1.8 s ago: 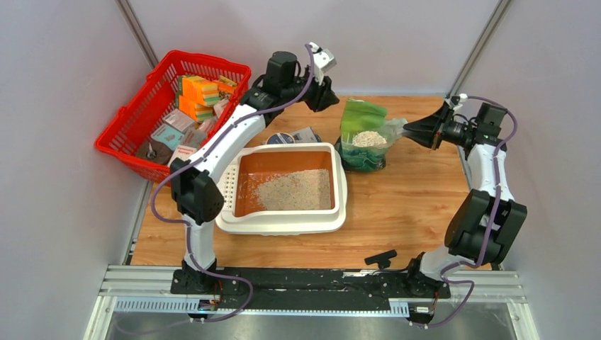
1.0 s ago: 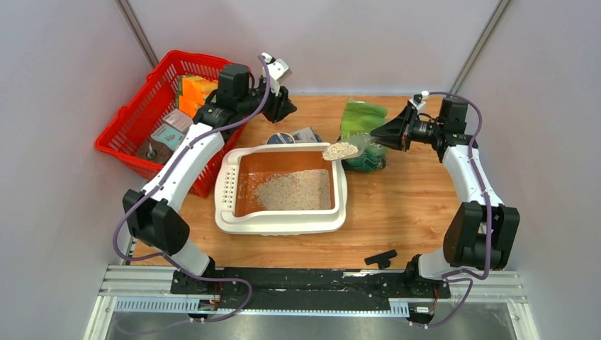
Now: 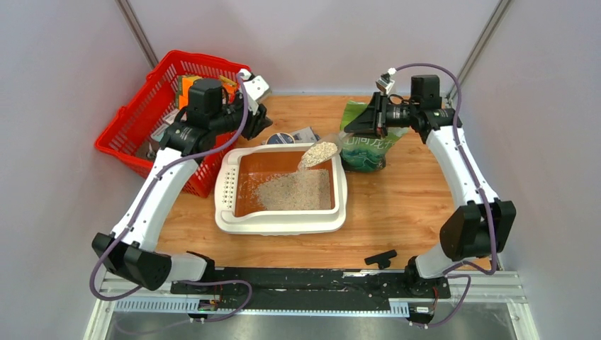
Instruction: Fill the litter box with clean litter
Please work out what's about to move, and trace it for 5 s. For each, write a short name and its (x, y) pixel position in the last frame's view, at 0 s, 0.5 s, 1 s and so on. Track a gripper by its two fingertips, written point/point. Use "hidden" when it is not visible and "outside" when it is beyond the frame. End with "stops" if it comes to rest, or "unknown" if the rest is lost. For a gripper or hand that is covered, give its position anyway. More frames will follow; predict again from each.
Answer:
clear plastic scoop: (323, 150) (292, 153) (272, 151) (269, 139) (331, 108) (394, 78) (422, 94) (405, 120) (396, 127) hidden hidden
robot's left gripper: (266, 115)/(272, 122) (244, 127)/(251, 135) (230, 133)/(238, 140) (231, 134)/(238, 141) (238, 133)/(245, 140) (293, 101)/(298, 111) (348, 108)/(352, 118) (360, 111)/(360, 111) stops
robot's right gripper: (346, 129)/(347, 132) (307, 131)/(309, 133) (285, 127)/(288, 129) (278, 120)/(281, 120) (289, 120)/(292, 118) (366, 73)/(371, 70) (438, 92)/(444, 92) (416, 107)/(421, 106) (404, 119)/(409, 117) (395, 127)/(401, 127) (382, 137)/(387, 137)

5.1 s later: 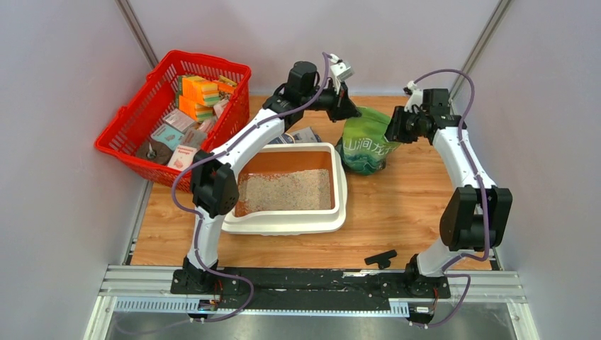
clear plastic scoop: hidden hidden (390, 131) (394, 132) (399, 133) (402, 133) (404, 134) (379, 142) (353, 151) (328, 159) (326, 141)
robot's left gripper: (361, 114)/(361, 114) (361, 113)/(361, 113) (360, 112)/(360, 112) (359, 112)/(359, 112) (358, 111)/(358, 111) (358, 111)/(358, 111) (357, 110)/(357, 110) (353, 102)/(355, 106) (327, 95)/(333, 102) (285, 98)/(292, 105) (271, 110)/(278, 118)
robot's right gripper: (381, 138)/(386, 139) (383, 131)/(386, 135) (406, 126)/(406, 131) (418, 126)/(418, 130) (426, 123)/(426, 127) (432, 126)/(432, 130) (434, 128)/(433, 132) (430, 131)/(429, 136) (378, 141)/(378, 145) (345, 138)/(347, 140) (315, 133)/(317, 133)

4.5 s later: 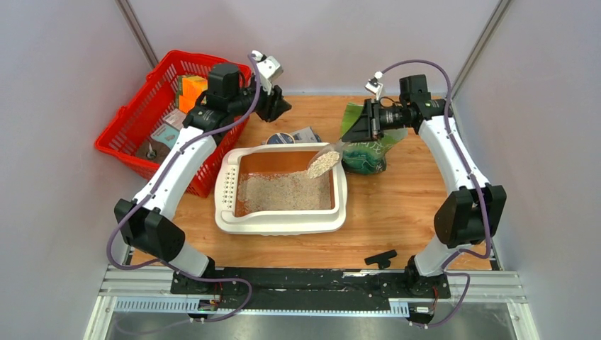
clear plastic scoop: (326, 160) (326, 140) (326, 120) (369, 109) (415, 112) (402, 131) (395, 132) hidden hidden (389, 131) (392, 131)
robot's left gripper: (284, 98)/(292, 106) (270, 110)/(277, 118) (271, 112)/(278, 123) (331, 101)/(335, 110) (357, 113)/(358, 115) (360, 117)/(360, 117) (358, 117)/(358, 117) (357, 118)/(357, 118) (357, 120)/(357, 120) (355, 121)/(355, 121) (352, 119)/(352, 119)
robot's right gripper: (344, 138)/(346, 140) (312, 133)/(315, 133) (305, 127)/(308, 123) (424, 69)/(430, 69) (425, 108)/(431, 107) (409, 119)/(414, 118) (397, 126)/(402, 126) (382, 137)/(387, 137) (377, 135)/(380, 137) (392, 124)/(393, 128) (414, 120)/(414, 125)

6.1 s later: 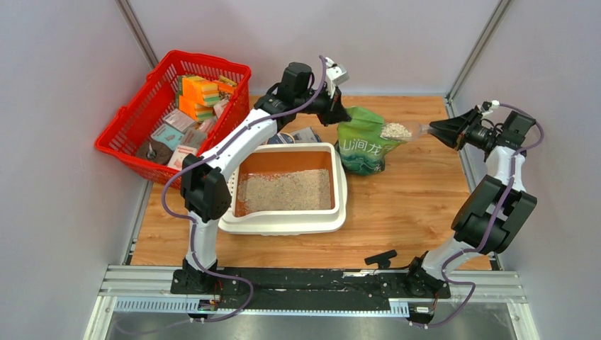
clear plastic scoop: (402, 131) (404, 131) (405, 131) (402, 133) (394, 137) (369, 148) (342, 151) (318, 147) (298, 145) (294, 130) (379, 99)
robot's left gripper: (350, 117)/(350, 117) (349, 117)/(349, 117) (348, 113)/(349, 113) (343, 106)/(345, 109) (341, 105)/(344, 108) (327, 99)/(330, 102) (294, 97)/(297, 99) (282, 107)/(285, 110) (267, 113)/(270, 116) (271, 112)/(275, 116) (332, 107)/(334, 113)
robot's right gripper: (431, 123)/(430, 128) (435, 123)/(434, 127) (435, 123)/(434, 127) (434, 125)/(432, 130) (426, 128)/(425, 132) (401, 131)/(399, 136) (361, 130)/(361, 134) (338, 126)/(340, 128) (306, 126)/(309, 125) (302, 117)/(306, 113) (425, 67)/(431, 66)

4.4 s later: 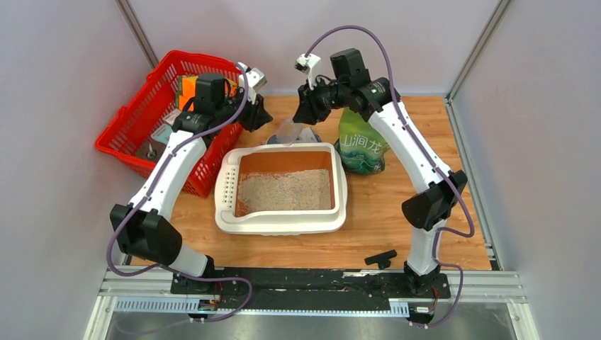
clear plastic scoop: (289, 131) (367, 103) (410, 99) (404, 127) (391, 133) (387, 135) hidden hidden (390, 130) (395, 132) (398, 134)
robot's left gripper: (268, 114)/(272, 118) (321, 108)/(324, 113) (352, 110)/(352, 111) (354, 112)/(354, 112) (355, 113)/(355, 113) (354, 113)/(354, 113) (353, 116)/(353, 116) (353, 115)/(353, 115) (349, 116)/(349, 116) stops
robot's right gripper: (297, 119)/(300, 115) (413, 68)/(419, 68) (422, 99)/(428, 98) (418, 115)/(423, 113) (398, 124)/(402, 121) (385, 132)/(391, 131) (377, 140)/(382, 141) (382, 127)/(385, 130) (406, 121)/(406, 125) (418, 123)/(417, 127) (429, 123)/(427, 127)

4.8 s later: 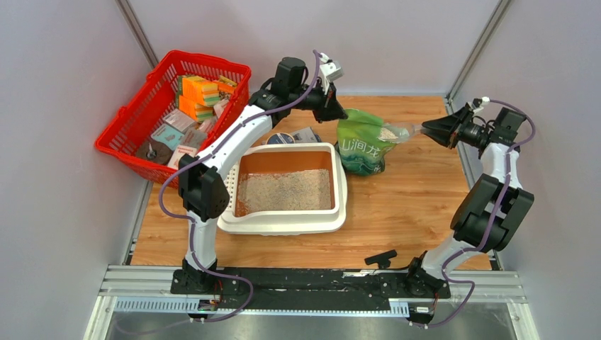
clear plastic scoop: (397, 133) (400, 134) (395, 136) (368, 145) (333, 144) (300, 148) (312, 134) (348, 122) (386, 159) (393, 205) (402, 216)
robot's left gripper: (346, 115)/(346, 115) (345, 114)/(345, 114) (342, 109)/(343, 111) (320, 98)/(324, 103) (269, 96)/(275, 101) (250, 119)/(257, 125) (248, 125)/(255, 130) (271, 121)/(276, 128) (288, 123)/(294, 130) stops
robot's right gripper: (424, 123)/(423, 128) (431, 125)/(429, 130) (430, 128)/(428, 132) (392, 134)/(391, 138) (354, 119)/(355, 122) (314, 126)/(317, 126) (300, 122)/(303, 120) (360, 112)/(365, 108) (416, 155)/(420, 155) (406, 198)/(409, 200) (415, 201)/(427, 206)

